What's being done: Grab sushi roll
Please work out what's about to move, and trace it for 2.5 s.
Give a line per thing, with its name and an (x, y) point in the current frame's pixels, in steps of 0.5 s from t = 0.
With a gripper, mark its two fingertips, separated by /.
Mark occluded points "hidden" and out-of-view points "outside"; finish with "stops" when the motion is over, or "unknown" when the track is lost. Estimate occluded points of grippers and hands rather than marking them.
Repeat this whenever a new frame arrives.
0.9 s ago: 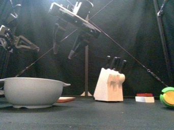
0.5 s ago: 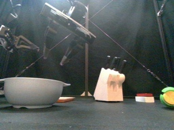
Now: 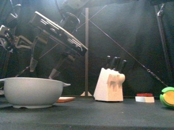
right gripper: (32, 71)/(50, 79) (29, 82)/(49, 88) (28, 82)/(47, 88) (26, 82)/(46, 88) (25, 83)/(45, 88) (25, 90)/(46, 95)

